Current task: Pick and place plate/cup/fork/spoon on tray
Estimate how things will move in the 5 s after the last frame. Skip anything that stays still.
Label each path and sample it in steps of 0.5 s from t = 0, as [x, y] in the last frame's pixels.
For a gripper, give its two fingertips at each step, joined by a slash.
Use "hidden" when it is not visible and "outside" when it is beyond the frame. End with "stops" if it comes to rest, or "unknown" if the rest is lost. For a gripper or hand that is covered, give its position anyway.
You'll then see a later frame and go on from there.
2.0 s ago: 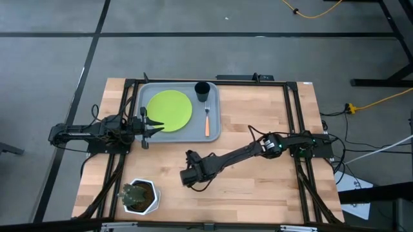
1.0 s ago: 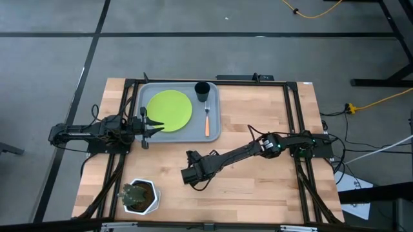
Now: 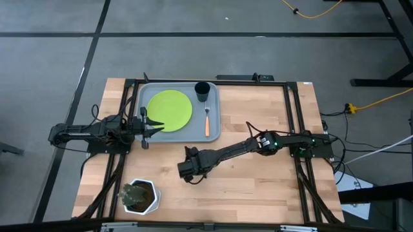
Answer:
robot's right gripper: [198, 165]/[198, 165] [193, 139]/[193, 139] [198, 126]/[198, 126] [198, 125]/[199, 125] [198, 122]/[200, 122] [196, 122]/[198, 122] [193, 121]/[194, 121] [193, 118]/[194, 118] [196, 117]/[197, 117] [196, 116]/[197, 116] [195, 124]/[195, 124]

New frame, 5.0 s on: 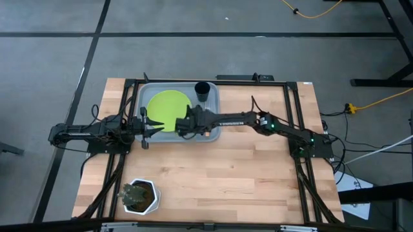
robot's right gripper: [195, 124]/[195, 124] [202, 129]/[202, 129] [201, 129]/[201, 129] [203, 131]/[203, 131] [201, 133]/[201, 133] [200, 133]/[200, 133] [191, 134]/[191, 134] [175, 177]/[175, 176] [186, 189]/[185, 188] [209, 180]/[209, 179] [233, 170]/[233, 169]

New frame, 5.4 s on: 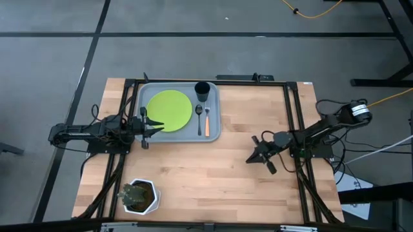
robot's right gripper: [246, 163]/[246, 163] [251, 160]/[250, 159] [256, 156]/[255, 155] [261, 150]/[260, 149] [261, 144]/[261, 143] stops

